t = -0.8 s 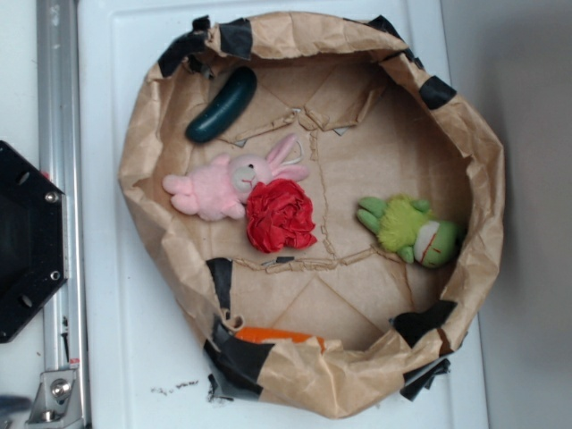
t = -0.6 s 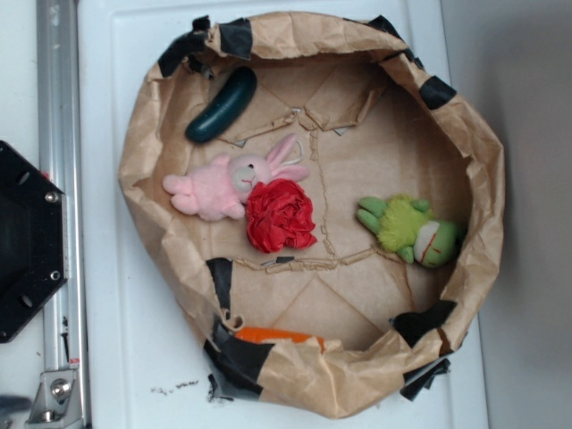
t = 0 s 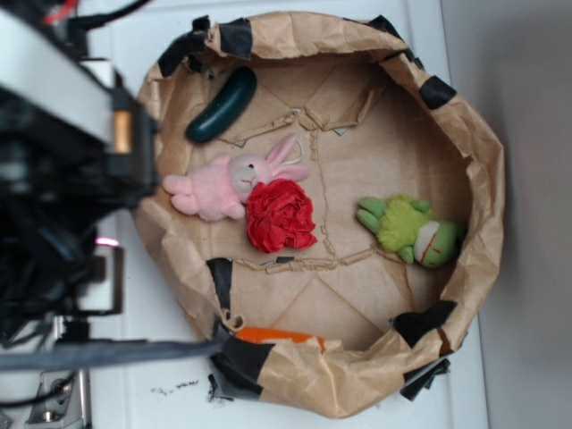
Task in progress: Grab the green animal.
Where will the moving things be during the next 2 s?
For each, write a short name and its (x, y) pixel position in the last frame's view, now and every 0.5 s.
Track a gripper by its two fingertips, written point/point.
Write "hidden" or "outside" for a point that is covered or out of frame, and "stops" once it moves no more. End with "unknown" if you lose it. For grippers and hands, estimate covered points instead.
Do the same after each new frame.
orange toy carrot: (295, 344) (295, 344) hidden (307, 287) (296, 282)
black robot gripper: (85, 255)/(94, 174) (273, 227)/(295, 161) (364, 244)/(386, 183) (400, 250)/(419, 200) (373, 223)/(386, 186)

